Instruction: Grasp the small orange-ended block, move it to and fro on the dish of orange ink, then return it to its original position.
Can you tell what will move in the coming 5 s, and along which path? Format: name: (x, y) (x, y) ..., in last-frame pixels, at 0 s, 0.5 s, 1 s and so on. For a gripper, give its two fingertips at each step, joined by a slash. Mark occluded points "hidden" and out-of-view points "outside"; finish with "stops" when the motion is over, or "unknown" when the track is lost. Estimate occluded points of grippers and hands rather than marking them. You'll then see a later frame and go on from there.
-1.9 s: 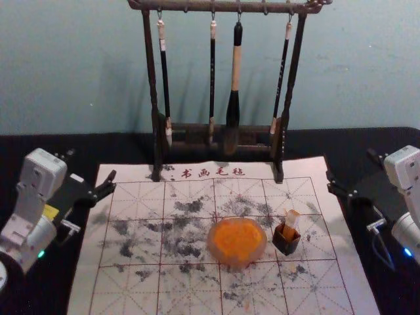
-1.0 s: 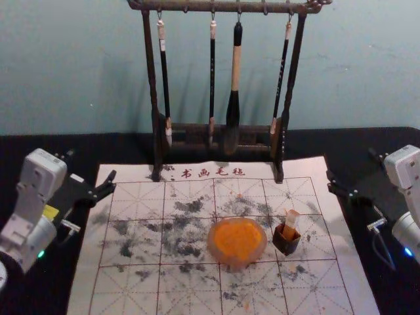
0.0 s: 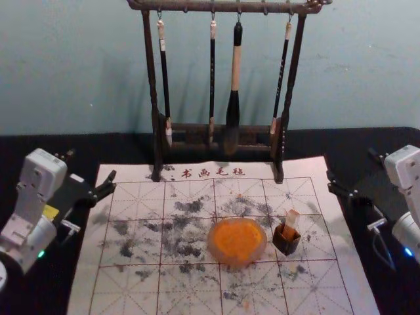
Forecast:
robot's right gripper: (331, 171)/(369, 150) (322, 174)/(358, 154) (295, 206)/(325, 189) (279, 222)/(307, 207) (277, 220)/(304, 207) (274, 219)/(301, 206) (272, 216)/(300, 204) (273, 216)/(299, 204) (279, 213)/(293, 207) (287, 211)/(290, 210) (287, 211)/(290, 210)

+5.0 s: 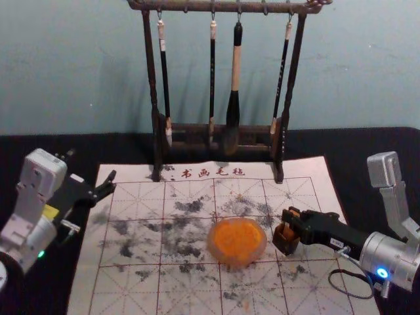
orange-ended ink block: (289, 228) (290, 220) (272, 217) (253, 213) (241, 225) (232, 236) (232, 234) (237, 228) (242, 223) (248, 229) (241, 238)
robot's right gripper: (287, 211)/(290, 210) (288, 204)/(291, 202) (288, 176)/(291, 174) (252, 183)/(255, 180) (232, 211)/(235, 207) (222, 222)/(225, 219) (219, 220)/(222, 216) (224, 210)/(227, 206) (236, 207)/(239, 203) (245, 212)/(247, 209) (232, 222)/(234, 219)

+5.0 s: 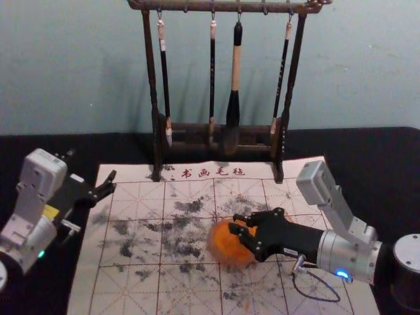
orange-ended ink block: (241, 238) (230, 236) (230, 231) (236, 225) (244, 225) (246, 231) (236, 236) (229, 235) (235, 227) (242, 224) (249, 228)
robot's right gripper: (232, 222)/(234, 219) (222, 221)/(225, 217) (221, 218)/(223, 214) (229, 209)/(231, 206) (240, 209)/(242, 205) (241, 215)/(244, 212) (225, 222)/(228, 218) (219, 220)/(221, 217) (224, 212)/(226, 208) (239, 205)/(241, 202) (243, 212)/(246, 209)

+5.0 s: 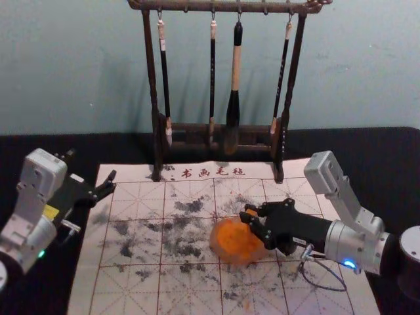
orange-ended ink block: (249, 228) (237, 233) (234, 230) (233, 224) (247, 218) (261, 212) (278, 208) (290, 215) (290, 224) (288, 229) (287, 230)
robot's right gripper: (243, 212)/(246, 209) (229, 219)/(231, 215) (221, 217)/(223, 214) (226, 208)/(229, 205) (240, 205)/(243, 202) (244, 207)/(246, 203) (275, 190)/(278, 187) (286, 198)/(289, 195) (285, 208)/(288, 205) (282, 214)/(285, 212) (282, 214)/(285, 211)

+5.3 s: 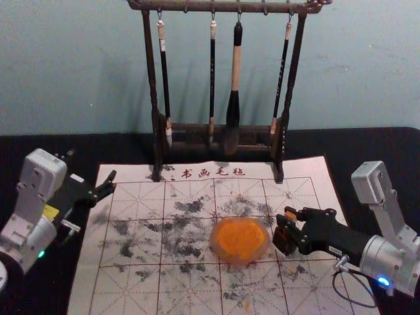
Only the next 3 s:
robot's right gripper: (281, 215)/(286, 210) (273, 220)/(290, 204) (269, 225)/(296, 200) (281, 188)/(315, 164) (324, 185)/(364, 169) (327, 199)/(366, 185) (326, 199)/(366, 184)

